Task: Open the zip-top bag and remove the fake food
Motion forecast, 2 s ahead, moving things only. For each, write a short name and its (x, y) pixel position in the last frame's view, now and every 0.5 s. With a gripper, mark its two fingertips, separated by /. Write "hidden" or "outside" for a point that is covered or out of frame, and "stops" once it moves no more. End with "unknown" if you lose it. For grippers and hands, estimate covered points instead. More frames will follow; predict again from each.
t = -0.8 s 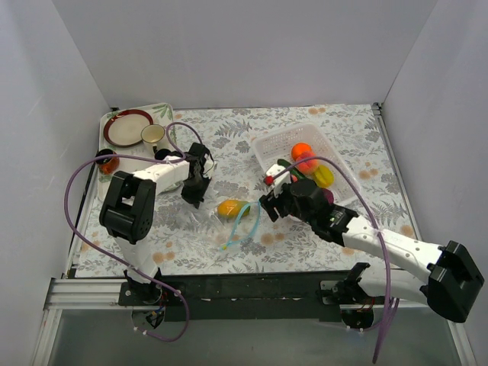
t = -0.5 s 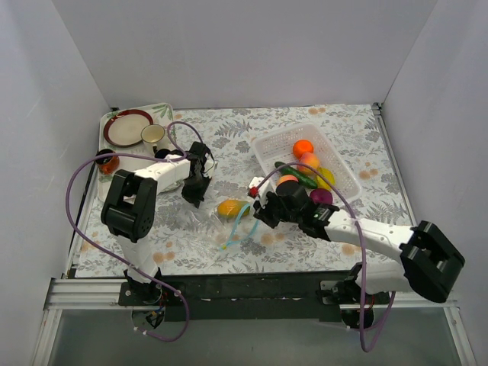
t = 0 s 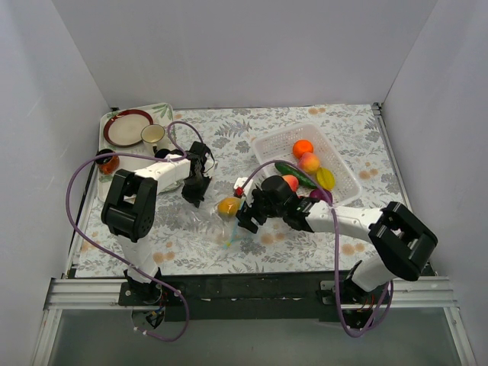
yellow-green fake mango: (233, 207) (228, 204) (250, 189) (272, 174) (293, 158)
clear zip-top bag with blue seal: (221, 220) (222, 216) (225, 214) (228, 213) (232, 211)
robot's left gripper: (196, 207)/(197, 207) (197, 207)/(198, 207) (197, 207)/(198, 207) (196, 207)/(197, 207) (208, 196)/(215, 198)
robot's right gripper: (238, 223)/(246, 204) (229, 216)/(236, 195) (225, 219)/(229, 206) (244, 212)/(252, 198) (288, 175)/(312, 167)

